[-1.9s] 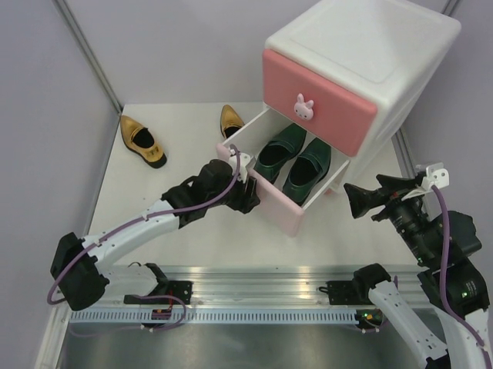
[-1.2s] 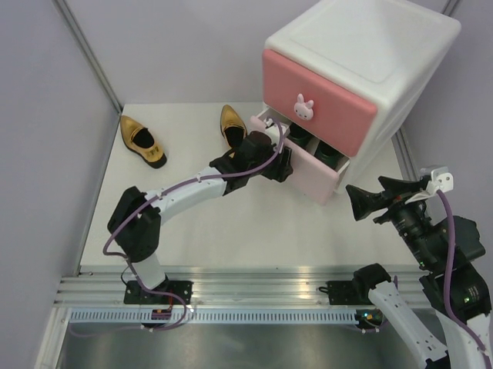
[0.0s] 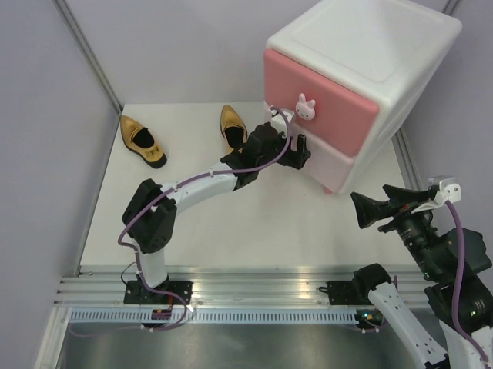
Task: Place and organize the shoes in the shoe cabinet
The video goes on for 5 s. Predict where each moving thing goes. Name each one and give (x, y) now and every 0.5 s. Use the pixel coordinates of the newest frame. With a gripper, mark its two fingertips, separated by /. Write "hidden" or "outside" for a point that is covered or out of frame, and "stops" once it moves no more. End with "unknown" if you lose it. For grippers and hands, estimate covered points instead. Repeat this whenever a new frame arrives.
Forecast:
dark pink drawer: (322, 101) (322, 101) (322, 101) (322, 101) (321, 102) (317, 105) (305, 113) (293, 122) (290, 125) stops
robot's left gripper: (288, 145)/(309, 154) (283, 112)/(308, 125) (289, 111)/(315, 122) (293, 105)/(319, 118) (300, 109)/(316, 118) (295, 113)/(311, 122) (274, 130)/(289, 141) (252, 148)/(267, 159) (248, 154)/(263, 166) (235, 152)/(260, 172) (196, 125)/(227, 143)
robot's right gripper: (354, 192)/(384, 184) (356, 190)/(387, 182) (355, 190)/(385, 182) (355, 190)/(385, 182) (355, 190)/(385, 182) (354, 190)/(384, 182) (354, 188)/(385, 179) (356, 182)/(388, 174) (356, 178)/(388, 170) stops

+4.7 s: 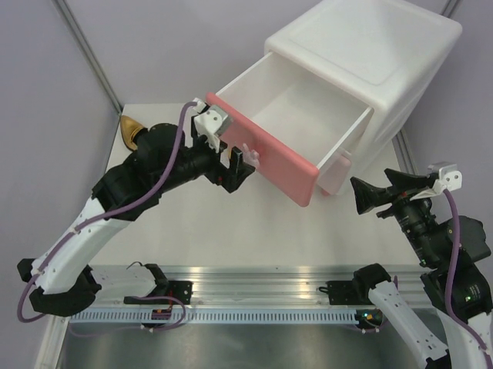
gold loafer: (234, 136) (234, 136) (234, 136) (234, 136) (234, 136) (234, 137) (227, 138) (202, 116) (165, 70) (163, 38) (233, 50)
robot's left gripper: (229, 146)/(254, 167) (185, 113)/(220, 123) (140, 107)/(168, 94) (189, 141)/(209, 128) (217, 145)/(232, 136) (222, 151)/(231, 146) (226, 149)/(226, 149) (193, 137)/(193, 137) (157, 100)/(157, 100) (151, 71)/(151, 71) (197, 70)/(197, 70)
robot's right gripper: (354, 176)/(386, 168) (354, 175)/(386, 167) (358, 180)/(390, 171) (356, 182)/(388, 174) (358, 181)/(390, 175) (359, 180)/(391, 176) (358, 180)/(389, 176) (358, 180)/(390, 176) (354, 185)/(386, 177) (352, 190)/(383, 180) (353, 192)/(384, 182)

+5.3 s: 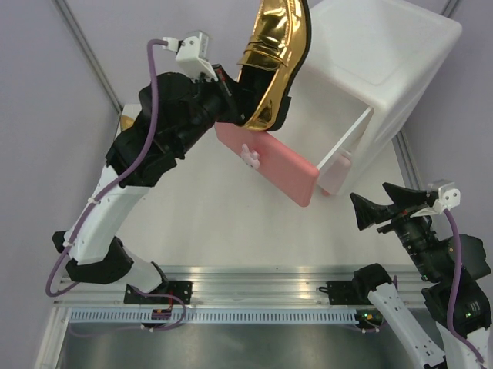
gold loafer: (276, 57) (287, 60) (283, 64) (281, 67) (277, 65) (275, 70) (276, 72) (277, 63) (276, 47) stops
robot's left gripper: (252, 88)/(252, 88) (267, 93)/(267, 93) (260, 97)/(260, 97) (263, 103)/(263, 103) (259, 100)/(259, 100) (255, 105)/(255, 105) (257, 109)/(257, 109) (254, 98)/(254, 98) (251, 78)/(251, 78) (248, 78)/(248, 78) (246, 78)/(246, 78)
robot's right gripper: (353, 192)/(383, 182) (354, 194)/(384, 185) (356, 199)/(386, 189) (354, 196)/(384, 185) (349, 200)/(379, 188) (347, 202)/(377, 189) (333, 205)/(356, 179) (317, 196)/(334, 167) (310, 175)/(325, 144) (300, 166)/(314, 138) (285, 169)/(298, 142)

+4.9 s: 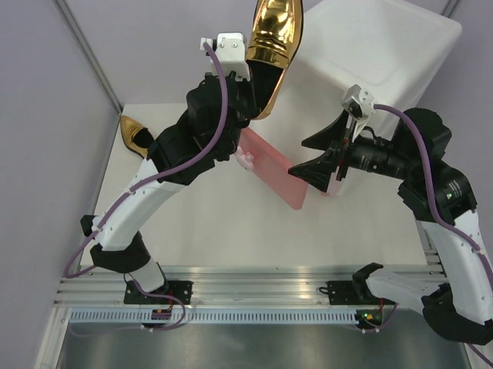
gold loafer: (273, 46) (270, 45) (269, 46) (268, 45) (260, 43) (260, 46) (263, 55) (262, 64) (267, 76) (270, 79) (274, 83)
robot's left gripper: (247, 79)/(247, 79) (243, 79)/(243, 79) (242, 80)/(242, 80) (241, 80)/(241, 80) (233, 76)/(233, 76) (233, 79)/(233, 79) (237, 88)/(237, 88) (241, 97)/(241, 97) (247, 110)/(247, 110) (249, 111)/(249, 111) (255, 115)/(255, 115)
robot's right gripper: (290, 169)/(302, 143) (262, 172)/(276, 151) (267, 161)/(268, 159) (267, 164)/(269, 162) (264, 171)/(266, 169) (261, 175)/(263, 173) (259, 181)/(269, 167) (292, 169)/(313, 149) (321, 167)/(346, 153) (318, 158)/(344, 146) (280, 127)/(312, 120)

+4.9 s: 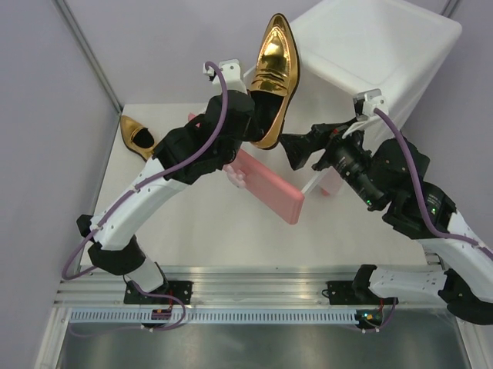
gold loafer: (273, 82) (276, 84) (277, 85) (279, 85) (277, 84) (275, 87) (275, 92) (275, 94) (275, 102) (275, 117) (282, 134)
robot's left gripper: (253, 113)/(253, 113) (256, 115)/(256, 115) (256, 114)/(256, 114) (258, 114)/(258, 114) (257, 113)/(257, 113) (255, 113)/(255, 113) (256, 114)/(256, 114) (256, 112)/(256, 112) (246, 101)/(267, 100) (222, 86)/(253, 83) (211, 87)/(242, 83)
robot's right gripper: (283, 134)/(314, 125) (276, 102)/(302, 104) (269, 107)/(294, 106) (269, 103)/(295, 92) (273, 96)/(291, 85) (281, 87)/(281, 87) (280, 89)/(280, 89) (269, 92)/(281, 81) (276, 88)/(276, 88) (275, 109)/(275, 109) (288, 116)/(288, 116)

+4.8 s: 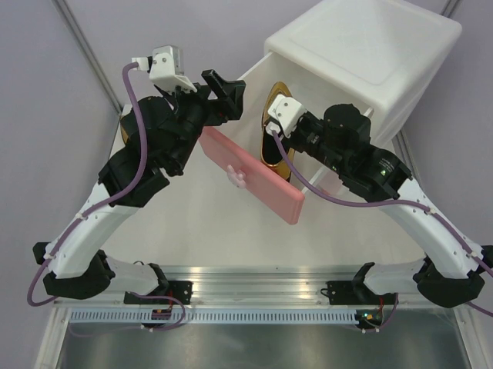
gold loafer: (278, 134) (290, 136) (302, 137) (309, 140) (306, 143) stops
robot's left gripper: (212, 86)/(243, 82) (211, 88)/(242, 84) (209, 87)/(239, 83) (210, 86)/(240, 82) (210, 89)/(240, 86) (179, 87)/(210, 80) (147, 116)/(171, 103) (144, 152)/(158, 139) (132, 152)/(141, 139) (139, 154)/(141, 151) (142, 159)/(142, 159)
robot's right gripper: (282, 117)/(282, 117) (304, 110)/(304, 110) (318, 113)/(318, 113) (316, 122)/(318, 120) (306, 127)/(322, 115) (318, 122)/(354, 99) (303, 148)/(334, 124) (299, 159)/(328, 133) (294, 154)/(324, 130) stops

